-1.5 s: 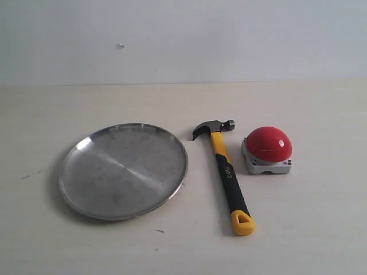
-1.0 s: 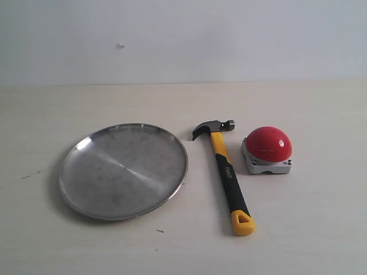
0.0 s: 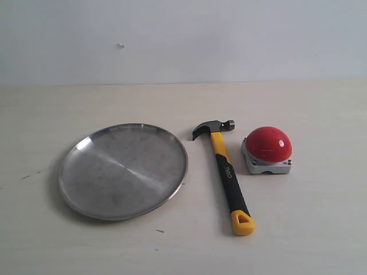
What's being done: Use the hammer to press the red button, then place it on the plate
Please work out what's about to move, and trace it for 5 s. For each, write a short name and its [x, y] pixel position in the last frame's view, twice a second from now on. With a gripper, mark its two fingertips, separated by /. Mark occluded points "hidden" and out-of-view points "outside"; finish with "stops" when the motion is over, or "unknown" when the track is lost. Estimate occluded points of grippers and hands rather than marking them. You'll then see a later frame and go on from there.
black and yellow claw hammer: [226, 174] [226, 174] [226, 174] [226, 174] [226, 174] [226, 174] [226, 174] [226, 174] [226, 174] [226, 174] [236, 172]
robot's right gripper: outside outside outside outside [250, 126]/[250, 126] [209, 142]/[228, 141] [207, 152]/[234, 146] [206, 156]/[232, 151] [205, 154]/[230, 149] [205, 156]/[230, 150] [214, 154]/[226, 151]

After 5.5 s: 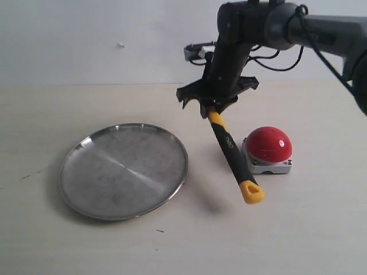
black and yellow claw hammer: [228, 142] [245, 82] [245, 72] [235, 85] [238, 68] stops
robot's left gripper: outside outside outside outside outside outside outside outside outside [73, 133]/[73, 133] [136, 155]/[137, 155]
robot's right gripper: [205, 117]/[218, 114] [216, 47]/[232, 43] [221, 23]/[238, 21] [225, 52]/[242, 51] [231, 33]/[248, 32] [232, 36]/[249, 36] [232, 33]/[249, 33] stops

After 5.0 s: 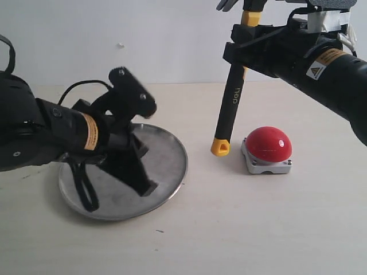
black and yellow claw hammer: [237, 68] [239, 68] [238, 68] [233, 69] [230, 70] [230, 71] [205, 80] [164, 81] [175, 116] [208, 144] [238, 161]
robot's left gripper: [136, 155]/[137, 155] [190, 101]/[216, 120] [215, 100]/[246, 121] [227, 103]/[257, 121] [229, 99]/[258, 117] [233, 104]/[245, 111] [221, 106]/[232, 112] [156, 101]/[168, 106] [171, 136]/[185, 143] [197, 163]/[212, 171] [232, 177]/[247, 184]
robot's right gripper: [232, 31]/[249, 31] [240, 30]/[258, 31] [232, 32]/[249, 33] [230, 32]/[247, 33] [224, 33]/[241, 33] [224, 32]/[240, 33] [210, 31]/[248, 29] [270, 39]/[305, 33] [320, 64]/[321, 64] outside outside

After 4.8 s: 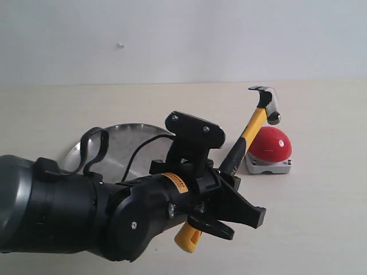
black and yellow claw hammer: [236, 159] [241, 164] [244, 166] [243, 164] [244, 162] [243, 132] [243, 114] [242, 127] [220, 98] [143, 80] [105, 82]
robot's left gripper: [224, 176]/[239, 184] [233, 182]/[248, 189] [231, 181]/[246, 189] [230, 173]/[243, 182] [228, 176]/[241, 186] [216, 166]/[229, 175] [230, 91]/[247, 99] [218, 176]/[231, 184] [236, 89]/[253, 96] [112, 95]/[128, 96] [108, 103]/[122, 103]

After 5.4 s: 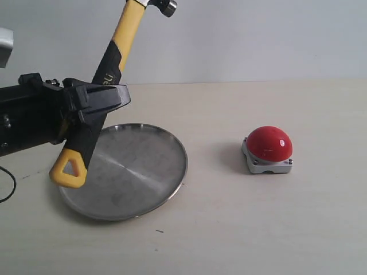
black and yellow claw hammer: [108, 77] [112, 110] [109, 127] [105, 144] [105, 156] [109, 159] [114, 163] [118, 169] [120, 176] stops
robot's left gripper: [119, 95]/[128, 91] [119, 132]/[124, 127] [107, 158]/[114, 151] [109, 173]/[115, 166] [120, 171]/[127, 166] [119, 175]/[128, 170] [119, 176]/[128, 172] [117, 176]/[129, 171] [114, 176]/[133, 167] [114, 151]/[132, 143] [92, 139]/[92, 139]

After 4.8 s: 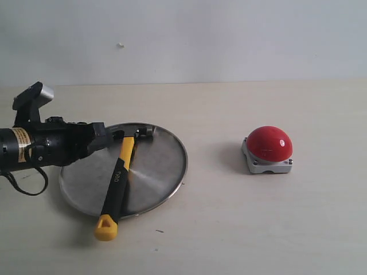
robot's left gripper: [106, 141]/[113, 139] [60, 124]/[61, 124] outside outside outside outside outside outside outside stops

